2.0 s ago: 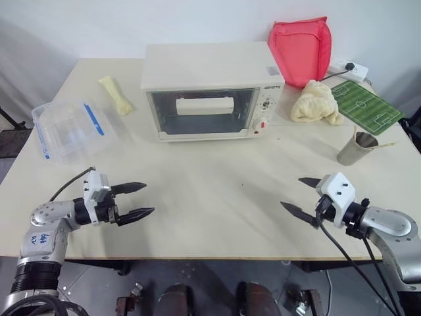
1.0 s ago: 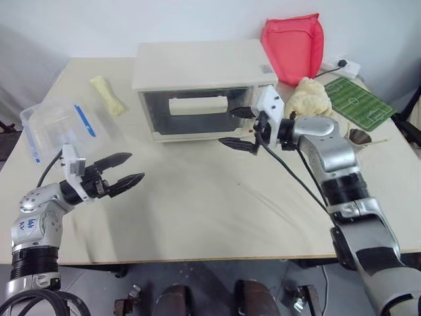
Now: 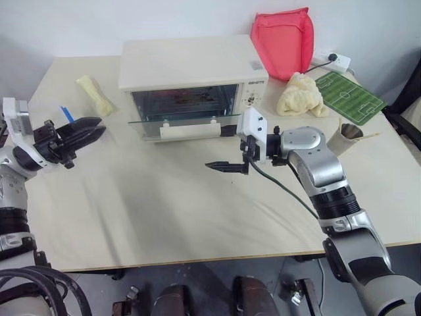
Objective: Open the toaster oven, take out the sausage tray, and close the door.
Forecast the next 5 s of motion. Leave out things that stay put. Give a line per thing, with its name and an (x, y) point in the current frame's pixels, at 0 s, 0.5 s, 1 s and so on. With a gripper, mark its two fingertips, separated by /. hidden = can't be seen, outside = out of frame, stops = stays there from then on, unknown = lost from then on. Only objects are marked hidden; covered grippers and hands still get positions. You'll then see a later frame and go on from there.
glass toaster oven door: (189, 128) (191, 135) (196, 145) (197, 158) (199, 159) (194, 160) stops
metal baking tray: (185, 96) (187, 97) (192, 97) (194, 97) (195, 97) (187, 98) stops
red sausage: (172, 92) (174, 92) (179, 92) (181, 92) (183, 91) (174, 92) stops
left gripper: (102, 119)/(107, 128) (137, 125)/(138, 128) (153, 136)/(154, 138) (163, 168)/(164, 170) (170, 162)/(171, 164) (152, 142)/(169, 154) (152, 137)/(172, 152) (159, 133)/(178, 150) (159, 115)/(176, 132) stops
right gripper: (212, 131)/(205, 165) (212, 140)/(203, 173) (238, 173)/(235, 203) (254, 149)/(248, 183) (209, 115)/(200, 144) (203, 102)/(197, 126) (203, 100)/(199, 118) (205, 103)/(202, 112) (200, 106)/(198, 110) (202, 101)/(198, 116) (201, 106)/(199, 111)

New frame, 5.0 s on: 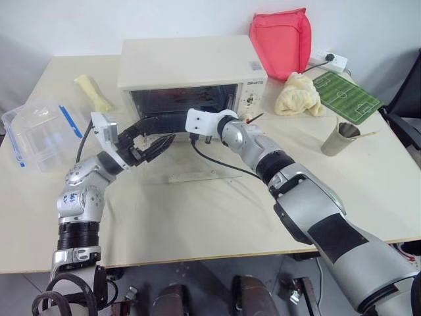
metal baking tray: (184, 98) (179, 99) (178, 104) (178, 108) (178, 109) (178, 109) (179, 117) (185, 125) (187, 136) (188, 145) (190, 155)
red sausage: (170, 92) (165, 94) (165, 98) (164, 102) (163, 103) (164, 103) (164, 108) (169, 114) (169, 124) (169, 136) (170, 148)
left gripper: (158, 117)/(176, 134) (147, 93)/(164, 107) (149, 93)/(165, 107) (150, 93)/(165, 107) (151, 93)/(166, 107) (151, 93)/(166, 107) (151, 93)/(166, 107) (145, 112)/(157, 123) (142, 129)/(152, 137) (149, 144)/(155, 149) (155, 158)/(157, 161)
right gripper: (201, 107)/(199, 111) (196, 109)/(195, 112) (196, 118)/(195, 120) (197, 122)/(195, 127) (197, 118)/(194, 130) (194, 124)/(193, 127) (195, 132)/(195, 135) (201, 139)/(202, 143) (204, 148)/(205, 151) (207, 156)/(207, 159) (209, 164)/(210, 167)

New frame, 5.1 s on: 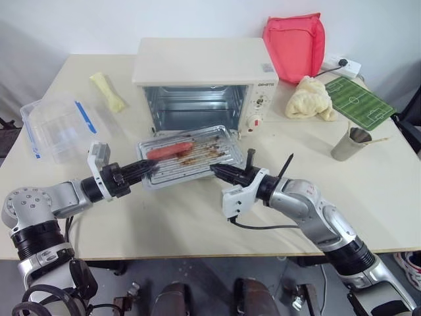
glass toaster oven door: (199, 158) (199, 158) (199, 158) (199, 158) (200, 158) (200, 158) (199, 137) (198, 116) (200, 110) (203, 110) (206, 110)
metal baking tray: (190, 157) (194, 164) (199, 169) (195, 174) (163, 176) (127, 186) (127, 191) (127, 195) (153, 192) (186, 188) (219, 183)
red sausage: (170, 150) (173, 158) (179, 163) (176, 170) (144, 174) (111, 188) (109, 191) (108, 194) (137, 188) (172, 179) (206, 169)
left gripper: (157, 161)/(158, 164) (164, 167)/(165, 170) (169, 173)/(170, 175) (166, 180)/(167, 182) (136, 187)/(137, 189) (106, 204)/(108, 206) (106, 208)/(108, 210) (106, 211)/(108, 213) (129, 203)/(131, 205) (160, 191)/(160, 193) (190, 179)/(189, 181)
right gripper: (210, 166)/(210, 169) (210, 171)/(211, 185) (211, 172)/(212, 200) (226, 172)/(227, 208) (259, 168)/(257, 191) (247, 178)/(247, 180) (241, 149)/(241, 151) (235, 119)/(235, 121) (244, 121)/(243, 127) (262, 142)/(258, 153) (280, 163)/(274, 180)

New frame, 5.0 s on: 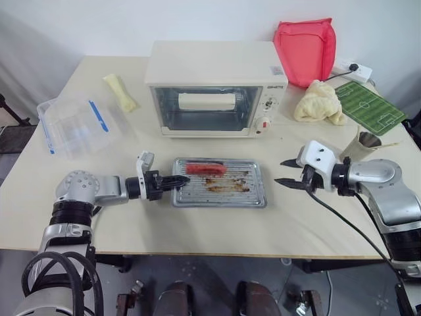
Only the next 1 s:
glass toaster oven door: (206, 110) (198, 110) (197, 109)
metal baking tray: (219, 183) (212, 185) (211, 186)
left gripper: (190, 179)/(189, 181) (185, 169)/(177, 182) (146, 164)/(152, 181)
right gripper: (280, 163)/(274, 180) (285, 151)/(275, 176) (272, 158)/(266, 187)

